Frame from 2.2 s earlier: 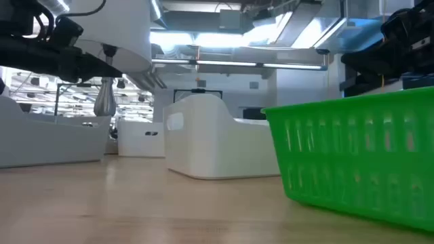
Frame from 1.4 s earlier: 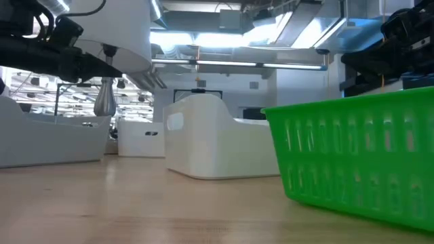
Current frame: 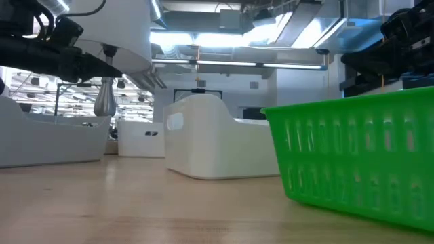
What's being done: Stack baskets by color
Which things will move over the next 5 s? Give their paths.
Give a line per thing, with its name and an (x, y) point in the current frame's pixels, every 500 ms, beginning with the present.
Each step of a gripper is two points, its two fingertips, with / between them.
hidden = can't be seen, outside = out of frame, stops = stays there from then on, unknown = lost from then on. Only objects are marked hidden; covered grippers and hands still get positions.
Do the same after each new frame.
robot's left gripper: (121, 72)/(121, 72) (121, 72)/(121, 72) (121, 72)/(121, 72) (121, 72)/(121, 72) (119, 47)/(119, 47) (120, 62)/(120, 62) (109, 55)/(109, 55) (123, 54)/(124, 48) (155, 60)/(155, 55) (172, 42)/(166, 37) (195, 76)/(195, 71)

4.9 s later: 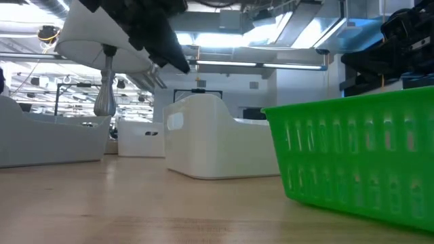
white plastic basket: (227, 138) (227, 138) (227, 138) (219, 133) (217, 139) (206, 89) (192, 72) (174, 78) (162, 89) (156, 105) (157, 115)
robot's left gripper: (190, 69)/(187, 64) (197, 104)/(198, 101) (196, 115)/(198, 113) (197, 138)/(198, 137) (196, 135)/(196, 135) (186, 99)/(186, 99) (161, 76)/(161, 76) (145, 80)/(145, 80) (139, 76)/(139, 76) (135, 89)/(135, 89) (136, 103)/(136, 103)

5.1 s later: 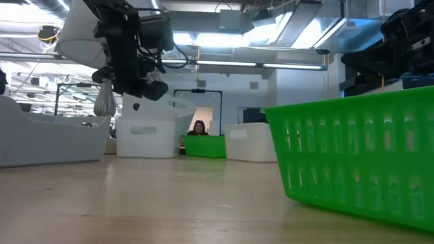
white plastic basket: (157, 117) (164, 117) (160, 115) (160, 120) (159, 126) stops
white plastic basket: (149, 139) (156, 140) stops
robot's left gripper: (138, 106)/(138, 106) (143, 105)/(143, 105) (138, 105)/(138, 105) (137, 108)/(139, 108) (142, 99)/(146, 99) (163, 72)/(166, 72) (152, 44)/(153, 43) (103, 4)/outside (98, 1)/outside (98, 14)/(96, 11) (97, 16)/(95, 12)
robot's right gripper: (343, 58)/(342, 58) (343, 58)/(342, 58) (343, 58)/(342, 58) (343, 58)/(342, 58) (343, 58)/(342, 58) (343, 58)/(342, 58) (343, 58)/(342, 58) (343, 52)/(342, 52) (342, 43)/(342, 43) (319, 48)/(319, 48) (291, 52)/(292, 56)

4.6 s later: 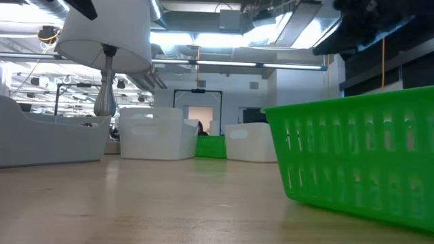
white plastic basket: (159, 129) (159, 129) (159, 129) (159, 129) (159, 129) (159, 129) (159, 129) (159, 129) (161, 129) (182, 129) (185, 130)
white plastic basket: (158, 140) (158, 140) (158, 140) (158, 140) (158, 140) (158, 140) (158, 140) (158, 140) (161, 140) (182, 140) (185, 141)
white plastic basket: (258, 142) (258, 142) (258, 142) (258, 142) (257, 140) (249, 110) (212, 66) (173, 73) (173, 97) (186, 97) (188, 102)
green slotted basket: (213, 146) (213, 146) (213, 146) (213, 146) (213, 146) (213, 146) (213, 146) (213, 146) (214, 146) (225, 147) (226, 147)
robot's left gripper: (98, 14)/(96, 11) (97, 16)/(95, 12) (106, 8)/(104, 4) (104, 3)/outside (104, 3)/outside (103, 3)/outside (103, 2)/outside outside outside stops
robot's right gripper: (313, 52)/(313, 52) (284, 52)/(287, 58) (262, 104)/(269, 107) (248, 128)/(255, 130) (249, 143)/(249, 143) (260, 121)/(260, 121) (208, 66)/(208, 66) (176, 82)/(176, 82) (180, 110)/(180, 110) (193, 100)/(193, 100) (202, 103)/(202, 103)

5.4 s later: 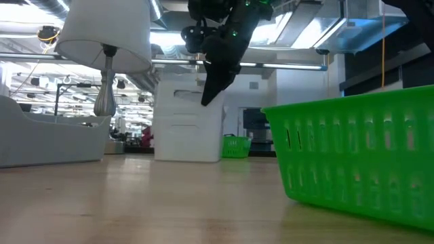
white plastic basket: (189, 106) (188, 117) stops
robot's left gripper: outside outside (80, 1)/outside (82, 6)/outside stops
robot's right gripper: (203, 104)/(204, 104) (197, 68)/(198, 72) outside outside (341, 24)/(338, 30) (346, 86)/(346, 85) (348, 112)/(350, 109) (347, 110)/(351, 107) (351, 110)/(355, 106) (378, 143)/(381, 137) (367, 148)/(367, 148)

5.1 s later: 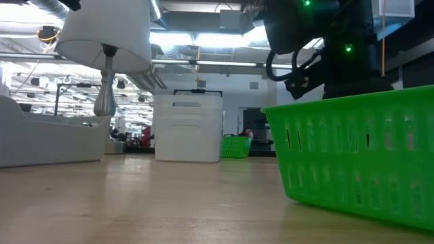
gray plastic basket: (42, 134) (42, 134) (42, 134) (42, 134) (42, 134) (55, 134) (71, 134) (77, 134) stops
gray plastic basket: hidden (356, 117) (326, 62) (313, 49) (310, 48) (309, 48) (309, 48) (280, 38) (231, 22) (179, 12) (134, 20)
robot's left gripper: (80, 5)/outside (73, 7)/(72, 0) (78, 42)/(80, 38) (66, 92)/(71, 90) (69, 112)/(75, 111) (84, 136)/(89, 136) (132, 131)/(136, 129) (136, 59)/(138, 55) outside outside outside
robot's right gripper: (363, 148)/(363, 148) (320, 102)/(320, 102) (285, 11)/(285, 11) outside outside outside outside outside outside outside outside

